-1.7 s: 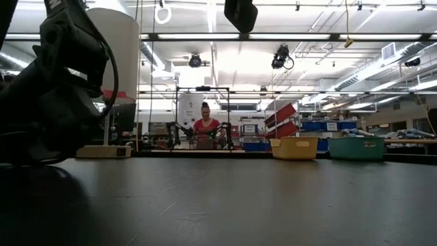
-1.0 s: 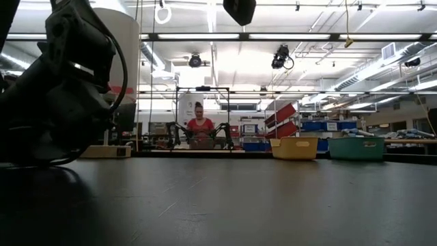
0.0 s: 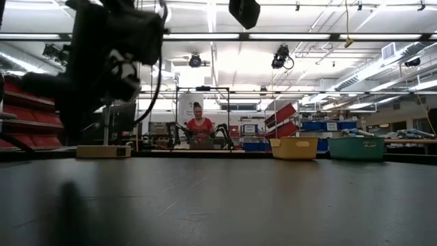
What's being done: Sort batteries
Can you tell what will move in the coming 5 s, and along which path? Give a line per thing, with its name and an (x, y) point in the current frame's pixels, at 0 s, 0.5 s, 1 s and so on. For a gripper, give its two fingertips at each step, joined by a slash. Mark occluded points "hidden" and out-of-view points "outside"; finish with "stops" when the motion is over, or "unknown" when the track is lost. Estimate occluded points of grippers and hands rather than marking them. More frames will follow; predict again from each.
left gripper: (74, 141)/(70, 140) (143, 92)/(143, 89) (199, 49)/(202, 44) (227, 22)/(230, 13) (227, 24)/(229, 12) (227, 26)/(227, 10) (224, 32)/(225, 14) (214, 46)/(224, 28) (220, 36)/(230, 17) (223, 29)/(230, 16) (206, 9)/(206, 7)
right gripper: outside outside (243, 7)/(242, 4) (233, 9)/(232, 7) (229, 12)/(228, 9) (226, 14)/(225, 11) (236, 31)/(234, 28) (299, 97)/(296, 96) (334, 109)/(331, 109) (351, 114)/(347, 114) (325, 80)/(321, 77)

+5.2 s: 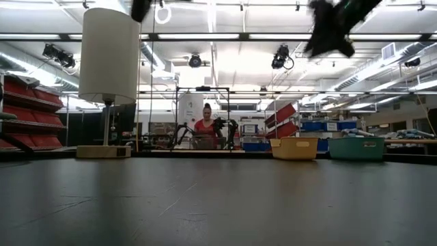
left gripper: (191, 1)/(190, 0) (160, 6)/(160, 3) (146, 20)/(145, 17) (131, 34)/(131, 31) (130, 52)/(129, 50) (127, 67)/(126, 64) (122, 74)/(121, 71) (124, 86)/(124, 82) stops
right gripper: (308, 58)/(304, 53) (335, 20)/(335, 16) (341, 23)/(340, 20) (347, 26)/(346, 23) (349, 26)/(349, 23) (345, 41)/(345, 39) (347, 47)/(346, 44) (344, 54)/(344, 50) stops

